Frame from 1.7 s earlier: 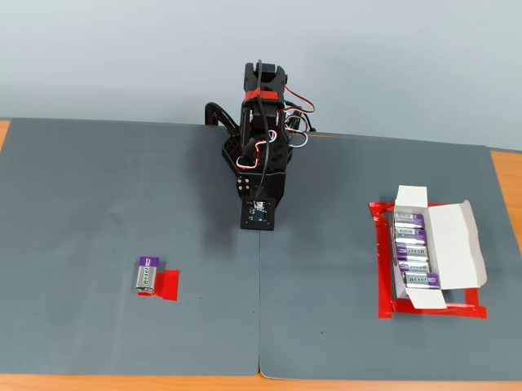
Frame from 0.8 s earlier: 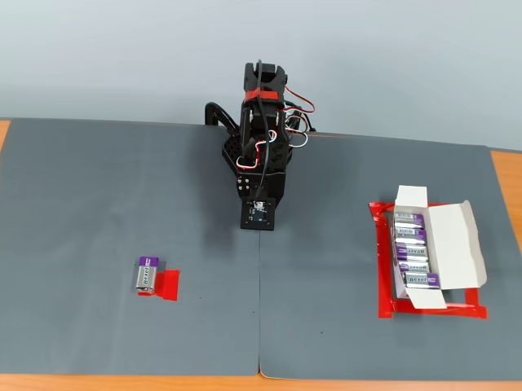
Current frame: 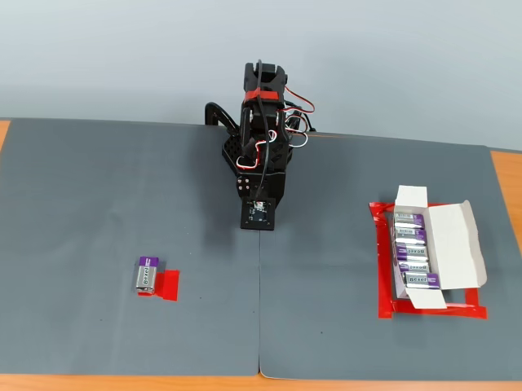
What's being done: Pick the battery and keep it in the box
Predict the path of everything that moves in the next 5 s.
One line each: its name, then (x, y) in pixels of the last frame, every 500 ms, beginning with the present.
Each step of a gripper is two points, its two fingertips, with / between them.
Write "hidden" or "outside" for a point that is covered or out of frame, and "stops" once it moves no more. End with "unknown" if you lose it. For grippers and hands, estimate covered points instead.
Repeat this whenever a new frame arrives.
gripper: (257, 229)/(256, 229) (257, 229)/(256, 229) (258, 232)/(256, 232) (231, 248)/(231, 248) (176, 249)/(176, 249) (165, 260)/(144, 254) (163, 270)/(139, 264) (160, 275)/(137, 270) (156, 275)/(133, 269) (155, 274)/(144, 271) (153, 274)/(143, 271)

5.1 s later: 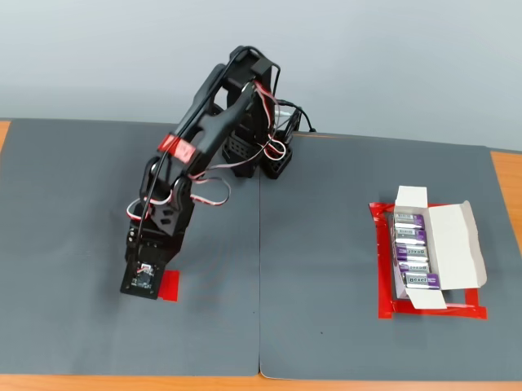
purple and silver 9V battery: hidden (162, 266) (237, 272) (356, 248) (415, 230) (424, 226) (421, 236) (418, 243) (413, 248) stops
gripper: (151, 275)/(140, 271) (171, 266)/(159, 263) (245, 274)/(232, 274) (368, 257)/(359, 262) (415, 228)/(411, 236) (419, 220)/(417, 228) (420, 234)/(418, 242) (421, 237)/(419, 245) (422, 237)/(418, 254) (438, 223)/(437, 228) (429, 204)/(429, 204)

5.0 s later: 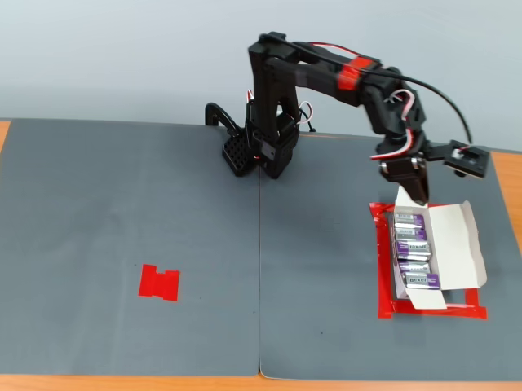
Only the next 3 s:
gripper: (429, 204)/(429, 204) (360, 200)/(360, 200) (278, 211)/(278, 211) (253, 236)/(253, 236) (252, 240)/(252, 240) (256, 229)/(256, 229) (256, 229)/(256, 229)

